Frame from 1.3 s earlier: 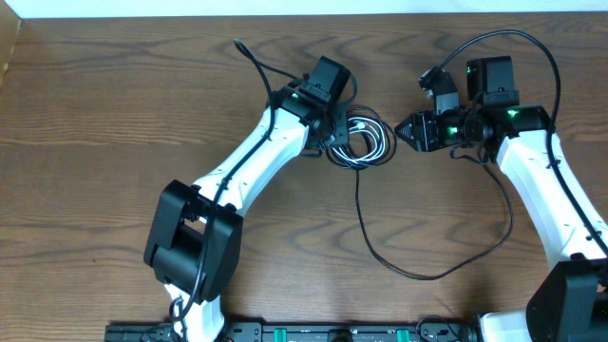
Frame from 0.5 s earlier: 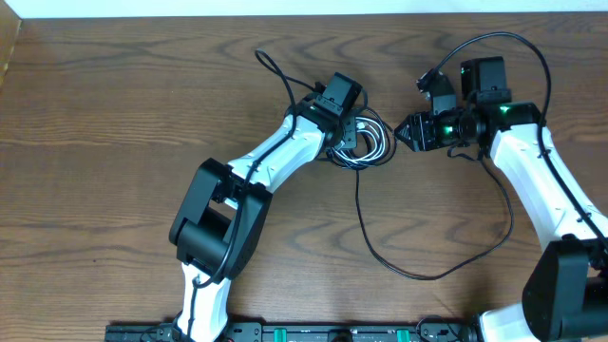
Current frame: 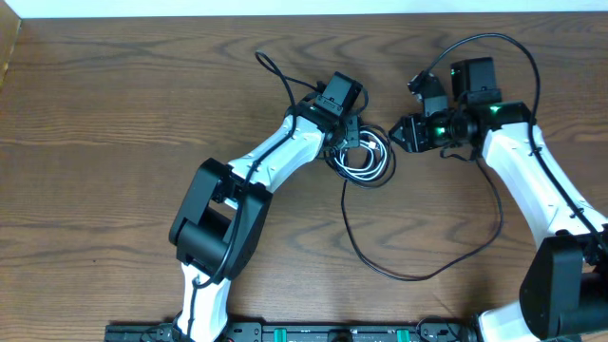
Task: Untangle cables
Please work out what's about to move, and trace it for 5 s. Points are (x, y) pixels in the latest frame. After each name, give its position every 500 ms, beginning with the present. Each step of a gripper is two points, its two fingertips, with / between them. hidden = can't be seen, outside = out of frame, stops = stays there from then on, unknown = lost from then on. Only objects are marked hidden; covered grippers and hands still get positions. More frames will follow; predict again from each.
white cable: (364, 157) (364, 161) (365, 165) (365, 167) (361, 162) (349, 151) (340, 145) (341, 144) hidden (346, 148) (346, 148)
black cable: (389, 181) (389, 183) (389, 185) (389, 186) (386, 182) (380, 174) stops
robot's left gripper: (348, 136)/(349, 135) (370, 145)/(371, 145) (373, 148)/(374, 149) (372, 147)/(373, 147) (364, 131)/(365, 131) (341, 123)/(346, 122) (317, 128)/(331, 124) (310, 136)/(325, 131) (318, 142)/(333, 138) (315, 146)/(330, 142) (314, 145)/(329, 141)
robot's right gripper: (391, 135)/(407, 132) (398, 127)/(398, 127) (375, 138)/(375, 138) (360, 143)/(360, 143) (378, 140)/(382, 140) (355, 161)/(366, 153) (347, 173)/(357, 163) (343, 180)/(350, 170) (337, 182)/(343, 171) (356, 173)/(364, 161) (350, 182)/(356, 168)

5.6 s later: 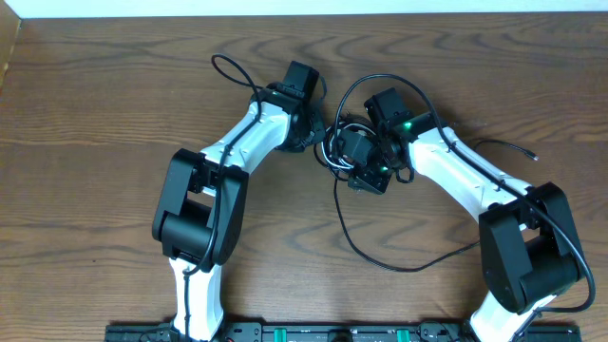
white cable: (346, 148) (346, 148) (346, 148) (346, 147) (346, 148) (349, 151) (354, 153) (358, 152) (357, 152) stops
robot's left gripper: (308, 139)/(322, 135) (308, 145)/(325, 139) (316, 148)/(334, 142) (326, 151)/(332, 149) stops
robot's right gripper: (351, 186)/(357, 173) (355, 184)/(361, 173) (359, 188)/(364, 179) (359, 184)/(362, 179) (361, 182)/(361, 182) (362, 172)/(362, 172) (378, 149)/(378, 149) (417, 135)/(418, 135) (367, 168)/(378, 154) (362, 182)/(367, 172) (363, 176)/(363, 176)

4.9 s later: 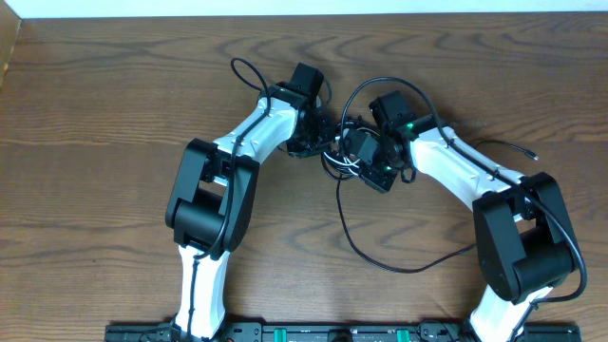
robot's left gripper: (327, 150)/(332, 148) (327, 150)/(332, 148) (327, 150)/(332, 148) (326, 150)/(334, 147) (326, 149)/(335, 147) (318, 142)/(336, 139) (323, 147)/(342, 144) (342, 156)/(362, 152) (340, 158)/(357, 148) (336, 155)/(348, 145) (340, 150)/(342, 149)
robot's right gripper: (363, 177)/(363, 177) (361, 172)/(361, 172) (367, 164)/(367, 164) (393, 149)/(393, 149) (433, 135)/(433, 135) (441, 137)/(441, 137) (430, 135)/(431, 135) (423, 134)/(425, 134) stops

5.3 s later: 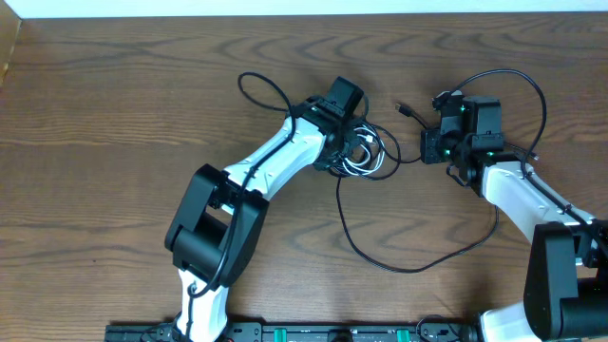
white cable: (360, 153) (352, 147) (345, 141) (344, 138) (355, 141) (366, 144) (365, 138) (365, 131) (375, 132) (411, 162) (399, 156)
robot's left gripper: (346, 152)/(347, 152) (353, 109)/(355, 109) (331, 91)/(333, 91) (370, 93)/(372, 94) (398, 112)/(399, 112) (405, 128)/(406, 129) (395, 141)/(396, 143) (370, 114)/(371, 115) (311, 99)/(318, 99) (322, 127)/(366, 127) (354, 141)/(390, 144)
robot's right gripper: (423, 134)/(424, 134) (423, 134)/(424, 134) (400, 136)/(438, 131) (373, 139)/(399, 124) (358, 149)/(381, 128) (340, 139)/(368, 112) (338, 120)/(352, 108) (341, 118)/(341, 118) (373, 99)/(373, 99) (388, 92)/(388, 92) (390, 93)/(390, 93)

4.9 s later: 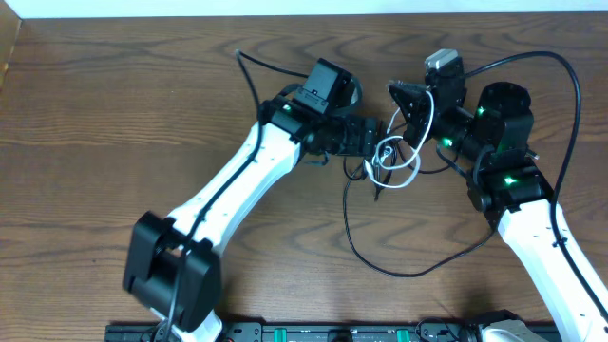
white cable: (399, 155) (398, 161) (410, 162) (425, 155) (430, 150) (418, 143) (450, 143) (463, 151) (437, 166) (428, 169) (396, 167)
black cable: (395, 181) (394, 181) (389, 183) (374, 180) (371, 178) (371, 178) (353, 180) (349, 178) (350, 178) (342, 174) (339, 173)
robot's left gripper: (346, 142)/(384, 145) (371, 145)/(388, 145) (360, 151)/(364, 152) (332, 143)/(334, 143) (335, 140)/(336, 140) (337, 140)/(338, 140) (309, 148)/(311, 148) (299, 147)/(300, 147) (322, 142)/(323, 142) (303, 138)/(306, 138) (282, 137)/(297, 138)
robot's right gripper: (391, 89)/(391, 89) (380, 107)/(380, 107) (399, 110)/(399, 110) (424, 86)/(424, 86) (438, 92)/(438, 92) (448, 97)/(448, 97) (515, 66)/(515, 66) (545, 73)/(545, 73) (489, 99)/(489, 99) (503, 129)/(503, 129) (451, 130)/(487, 123)

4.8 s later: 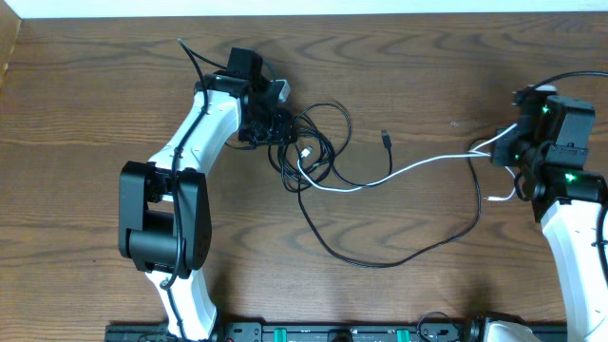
white cable: (425, 166) (353, 169) (349, 171) (346, 173) (346, 174) (344, 176) (341, 178) (336, 181) (338, 182) (349, 179) (359, 176)
robot's right gripper: (502, 128)/(503, 128) (420, 137)/(458, 127) (411, 117)/(425, 114) (305, 158)/(333, 138) (297, 163)/(308, 158) (297, 173)/(306, 169) (297, 177)/(310, 174) (297, 182)/(305, 180) (300, 175)/(300, 175) (297, 152)/(297, 152) (345, 165)/(356, 161)

